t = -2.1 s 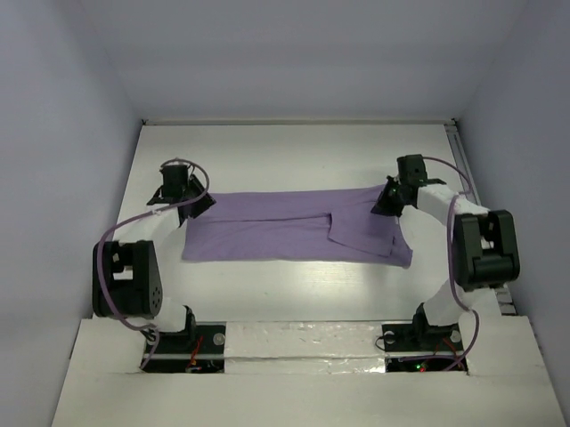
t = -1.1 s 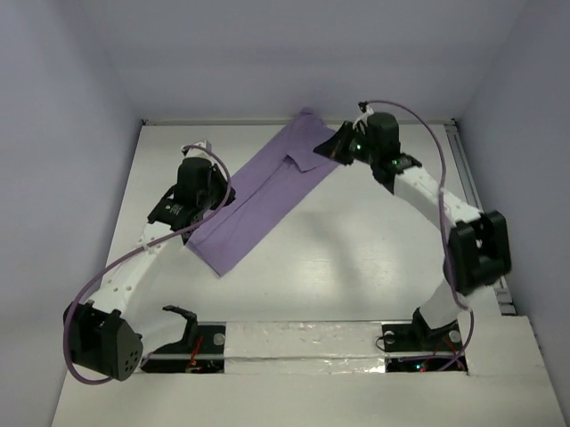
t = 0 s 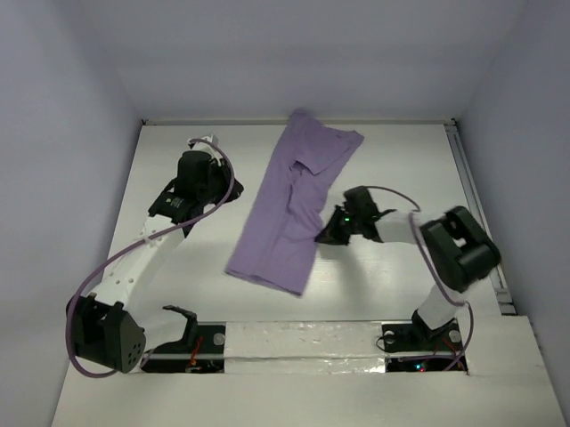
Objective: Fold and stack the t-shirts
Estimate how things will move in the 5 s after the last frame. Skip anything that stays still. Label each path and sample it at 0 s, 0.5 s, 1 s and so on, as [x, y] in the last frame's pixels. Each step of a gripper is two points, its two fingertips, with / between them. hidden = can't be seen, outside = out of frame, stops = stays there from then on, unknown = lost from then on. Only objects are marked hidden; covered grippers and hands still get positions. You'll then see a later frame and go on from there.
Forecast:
purple t-shirt: [294, 203] [322, 230] [322, 230] [322, 230] [323, 228] [325, 220] [328, 200] [327, 194] stops
robot's left gripper: [238, 188]/[242, 187] [248, 224]/[260, 222] [246, 283]/[261, 281] [259, 295]/[272, 294] [262, 298]/[267, 298] [263, 297]/[265, 297] [285, 219]/[288, 218] [290, 182]/[293, 182] [292, 181]/[294, 181] [284, 163]/[302, 161] [293, 228]/[295, 227]
robot's right gripper: [315, 240]/[315, 240] [350, 266]/[368, 274] [344, 313]/[358, 319] [333, 326]/[344, 331] [335, 328]/[335, 328] [338, 309]/[338, 309] [369, 242]/[369, 242] [370, 207]/[370, 207] [366, 195]/[366, 195] [363, 175]/[367, 176] [320, 198]/[320, 198]

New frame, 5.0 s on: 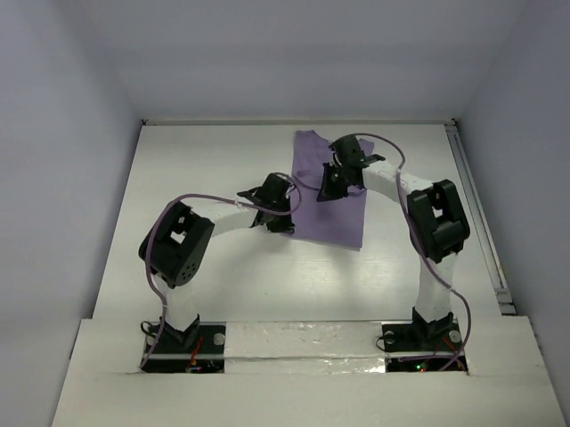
purple t-shirt: [327, 191] [326, 190] [326, 189] [326, 189] [326, 189] [327, 193] [329, 203] [329, 195] [330, 184] stops
robot's left gripper: [292, 230]/[294, 230] [292, 230]/[295, 230] [288, 228]/[293, 228] [278, 239]/[291, 238] [282, 237]/[293, 236] [286, 236]/[289, 236] [283, 245]/[285, 245] [293, 170]/[295, 170] [300, 149]/[302, 148] [303, 146]/[306, 145] [289, 161]/[296, 159]
robot's right gripper: [319, 199]/[319, 199] [321, 183]/[321, 183] [342, 171]/[342, 171] [358, 243]/[358, 243] [358, 243]/[370, 249] [358, 245]/[359, 246] [363, 257]/[363, 257] [376, 200]/[376, 200] [378, 169]/[378, 169] [375, 172]/[375, 172] [369, 168]/[369, 168]

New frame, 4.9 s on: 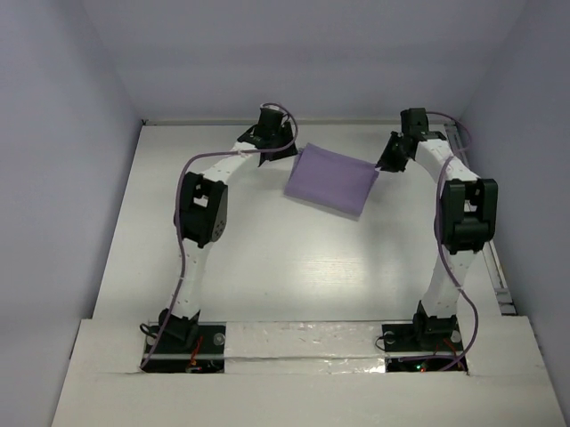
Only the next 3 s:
purple t-shirt: [330, 181] [327, 182] [317, 193] stops
robot's left gripper: [287, 155]/[298, 152] [296, 192]/[300, 192] [285, 218]/[288, 217] [289, 166]/[293, 165] [276, 175]/[279, 174] [266, 136]/[278, 132] [220, 142]/[251, 132]
robot's right gripper: [376, 166]/[379, 168] [349, 214]/[349, 214] [357, 221]/[357, 221] [341, 173]/[341, 173] [346, 170]/[346, 170] [347, 141]/[358, 151] [393, 133]/[416, 142]

